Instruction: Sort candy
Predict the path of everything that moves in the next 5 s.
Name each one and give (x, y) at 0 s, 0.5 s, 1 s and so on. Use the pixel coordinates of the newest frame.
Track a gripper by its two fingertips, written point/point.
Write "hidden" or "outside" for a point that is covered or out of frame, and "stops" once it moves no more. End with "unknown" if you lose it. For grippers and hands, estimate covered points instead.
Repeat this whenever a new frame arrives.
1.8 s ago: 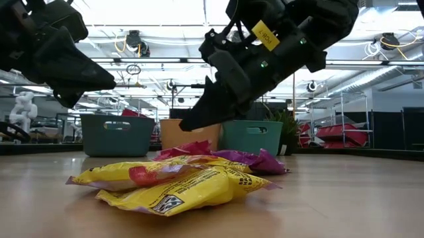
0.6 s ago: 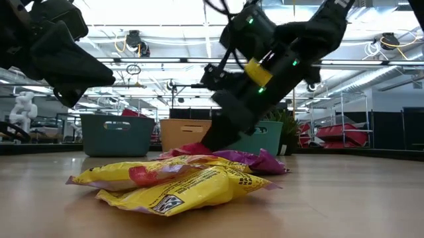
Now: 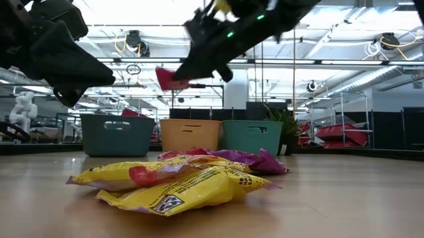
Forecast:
red candy packet: (172, 80) (193, 130) (193, 130) (193, 130) (193, 130) (193, 130) (193, 130) hidden hidden hidden hidden
red candy packet: (183, 156) (183, 156) (183, 156) (183, 156) (178, 156) (176, 136) (182, 87) (191, 122) (193, 130) stops
yellow candy packet: (197, 163) (197, 163) (197, 163) (197, 163) (197, 163) (197, 163) (197, 163) (197, 163) (197, 163) (197, 163) (201, 152)
robot's right gripper: (176, 76)/(176, 76) (182, 96)/(189, 99) (188, 90)/(194, 97) (191, 120)/(196, 124) (184, 168)/(190, 169) (186, 117)/(187, 118) (183, 84)/(185, 85) (188, 88)/(197, 90) (202, 62)/(212, 77) (203, 94)/(209, 104) (191, 185)/(196, 179)

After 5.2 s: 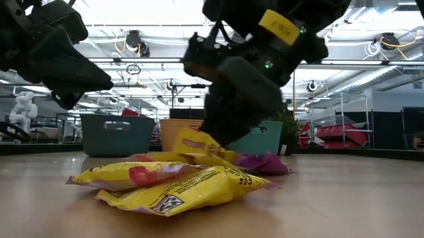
yellow candy packet: (202, 147) (170, 61) (131, 81) hidden hidden hidden hidden hidden hidden hidden hidden
yellow candy packet: (216, 171) (216, 171) (216, 171) (216, 171) (216, 171) (216, 171) (216, 171) (216, 171) (216, 171) (222, 172) (230, 171)
purple candy packet: (257, 163) (281, 163) stops
robot's left gripper: (111, 86)/(108, 80) (94, 43)/(87, 35) (88, 48)/(81, 40) (85, 51)/(77, 43) (93, 38)/(86, 29) (103, 32)/(96, 26) (107, 20)/(100, 12) (125, 41)/(115, 26) (156, 58)/(151, 52) (201, 99)/(196, 97) (220, 213)/(216, 228)
robot's right gripper: (196, 173)/(196, 173) (171, 62)/(171, 62) (131, 83)/(132, 84) (119, 71)/(127, 74) (158, 71)/(162, 77) (233, 66)/(235, 72) (288, 62)/(287, 72) (299, 94)/(297, 101) (310, 113)/(309, 119) stops

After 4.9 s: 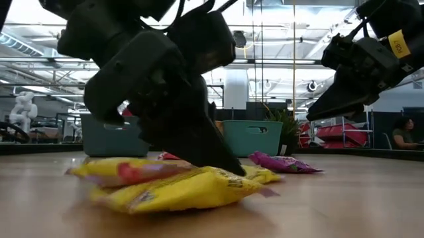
yellow candy packet: (240, 175) (199, 148) (131, 68) hidden hidden hidden hidden hidden hidden hidden hidden
yellow candy packet with red mark: (127, 172) (125, 176) (125, 176) (125, 176) (125, 176) (120, 176) (115, 176) (110, 177) (116, 145) (123, 113) (129, 82)
yellow candy packet with black print: (184, 191) (178, 194) (178, 194) (178, 194) (178, 194) (177, 194) (176, 194) (175, 194) (177, 193) (179, 192) (181, 191)
robot's left gripper: (226, 192)/(223, 203) (215, 136)/(214, 137) (139, 71)/(140, 71) (129, 92)/(135, 91) (134, 97)/(139, 92) (139, 64)/(137, 52) (187, 81)/(186, 70) (162, 195)/(156, 192) (180, 132)/(179, 132) (162, 57)/(162, 57) (140, 79)/(140, 79)
robot's right gripper: (309, 111)/(308, 117) (309, 111)/(308, 116) (309, 111)/(307, 117) (307, 110)/(305, 115) (305, 110)/(304, 114) (305, 110)/(304, 114) (305, 109)/(303, 114) (302, 102)/(300, 108) (300, 99)/(298, 105) (298, 96)/(297, 102) (296, 91)/(295, 98)

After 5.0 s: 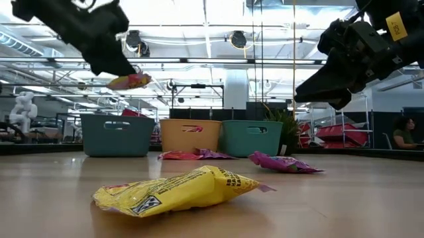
yellow candy packet with black print: (181, 191) (181, 191) (181, 191) (181, 191) (181, 191) (181, 191) (215, 180) (183, 151) (151, 83) (126, 103) (111, 115)
robot's left gripper: (140, 79)/(140, 79) (129, 96)/(130, 95) (127, 101)/(131, 100) (138, 100)/(142, 94) (163, 98)/(165, 88) (177, 165)/(166, 170) (187, 210)/(186, 211) (188, 136)/(188, 136) (152, 65)/(152, 65) (113, 73)/(113, 73) (111, 88)/(116, 88)
robot's right gripper: (296, 91)/(295, 98) (295, 88)/(294, 95) (295, 88)/(294, 95) (295, 88)/(294, 95) (294, 85)/(292, 92) (293, 83)/(292, 91) (293, 83)/(292, 92) (293, 84)/(292, 92) (294, 84)/(292, 92) (292, 81)/(291, 90) (292, 81)/(291, 89)

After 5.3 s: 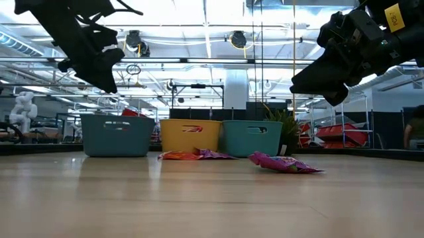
purple candy packet: (284, 163) (284, 163) (284, 163) (281, 163) (258, 161) (227, 161) (227, 162) (213, 163) (199, 139) (207, 102) hidden
robot's left gripper: (111, 91)/(116, 91) (111, 93)/(116, 93) (116, 86)/(120, 85) (123, 82)/(125, 81) (123, 88)/(125, 87) (122, 86)/(123, 84) (122, 86)/(123, 84) (122, 86)/(123, 84) (122, 86)/(123, 84) (116, 90)/(116, 87) (116, 90)/(116, 87)
robot's right gripper: (292, 81)/(291, 89) (286, 70)/(285, 79) (282, 67)/(283, 84) (297, 122)/(293, 131) (242, 188)/(246, 184) (234, 169)/(241, 162) (231, 152)/(237, 146) (227, 155)/(231, 153) (208, 166)/(208, 165) (225, 69)/(225, 69) (245, 78)/(245, 78)

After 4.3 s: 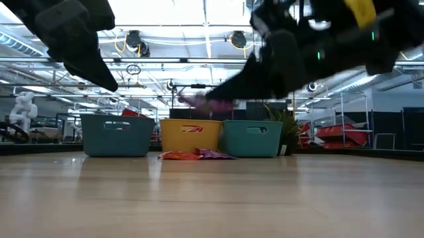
red Skittles packet: (180, 156) (180, 156) (180, 156) (180, 156) (180, 156) (180, 156) (180, 156) (189, 157) (189, 156) (186, 158) (186, 162)
purple candy packet: (215, 155) (215, 155) (215, 155) (215, 155) (215, 155) (215, 155) (215, 155) (223, 155) (225, 152) (221, 154) (220, 157)
robot's right gripper: (209, 100)/(209, 100) (240, 66)/(240, 66) (249, 88)/(251, 89) (230, 67)/(241, 75) (228, 56)/(229, 66) (220, 110)/(225, 115) (192, 144)/(207, 140) (213, 164)/(215, 163) (214, 141)/(215, 141) (212, 144)/(215, 143) (213, 146)/(221, 146)

